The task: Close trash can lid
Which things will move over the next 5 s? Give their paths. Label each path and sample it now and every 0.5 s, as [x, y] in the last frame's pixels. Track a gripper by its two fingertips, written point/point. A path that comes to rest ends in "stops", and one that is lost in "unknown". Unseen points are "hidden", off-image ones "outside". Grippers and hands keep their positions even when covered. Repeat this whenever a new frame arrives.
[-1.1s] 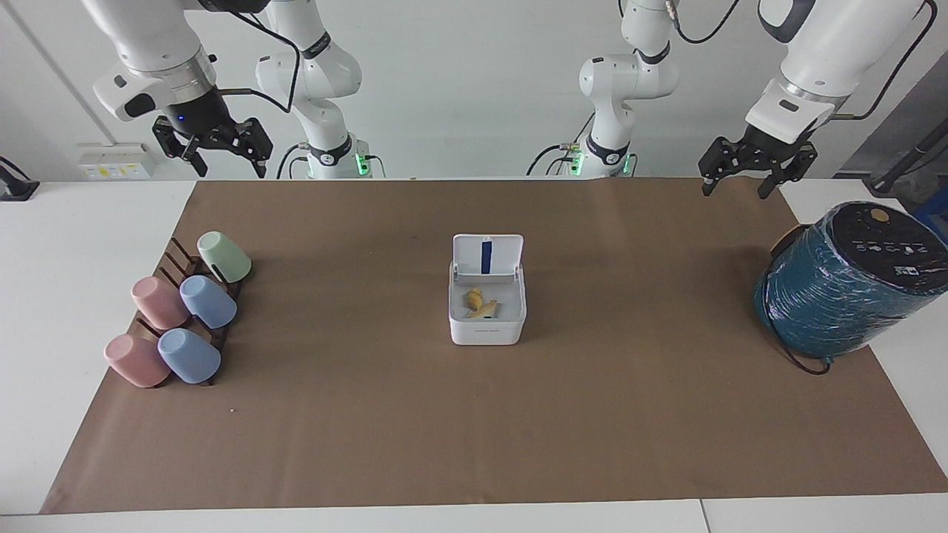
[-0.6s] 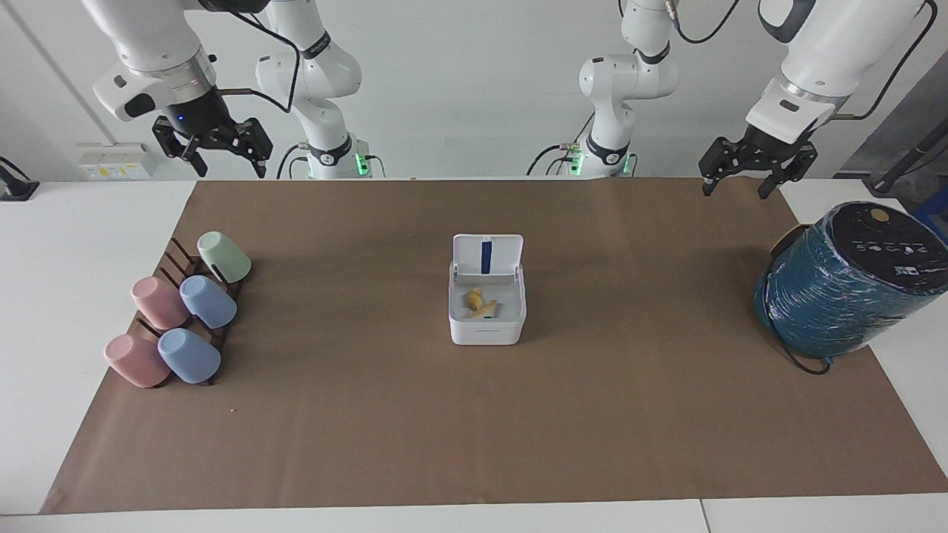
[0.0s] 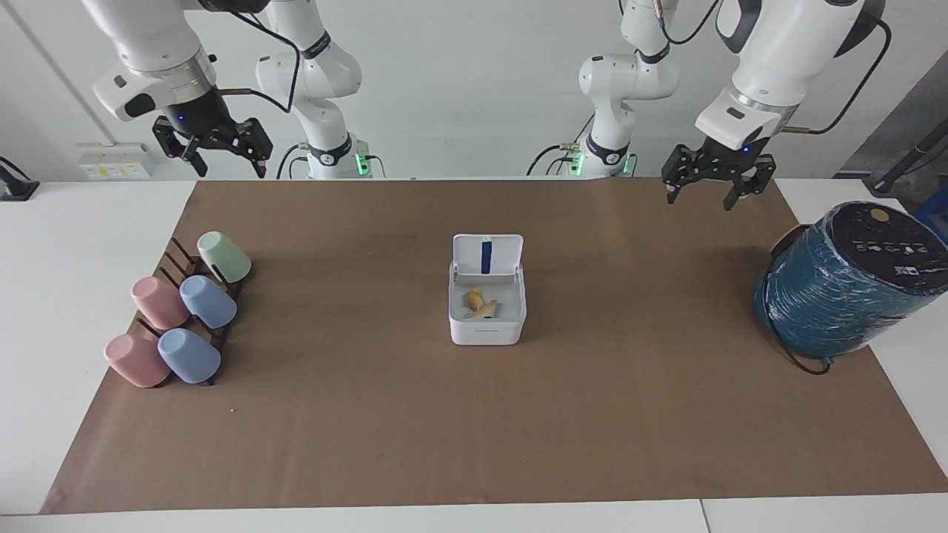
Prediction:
white trash can lid: [487, 255] [487, 255] [487, 255] [487, 255] [487, 258] [486, 269] [486, 285] stops
right gripper: [670, 203]/[727, 209] [604, 209]/[649, 217] [552, 212]/[573, 217] [512, 219]/[517, 220] [489, 240]/[493, 240] [485, 264]/[488, 264] [486, 290]/[489, 290] [485, 299]/[488, 299] [499, 288]/[506, 289] [566, 264]/[588, 267] [636, 238]/[689, 243]

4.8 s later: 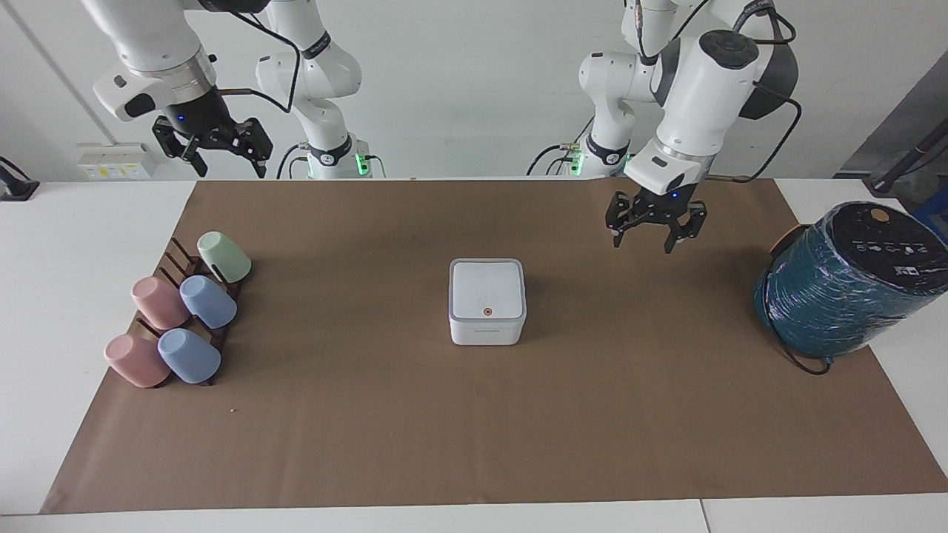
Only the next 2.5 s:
right gripper: [616, 246]/[667, 252] [667, 224]/[723, 229] [709, 202]/[767, 207] [717, 191]/[775, 195] [713, 190]/[769, 194] [708, 188]/[765, 194]

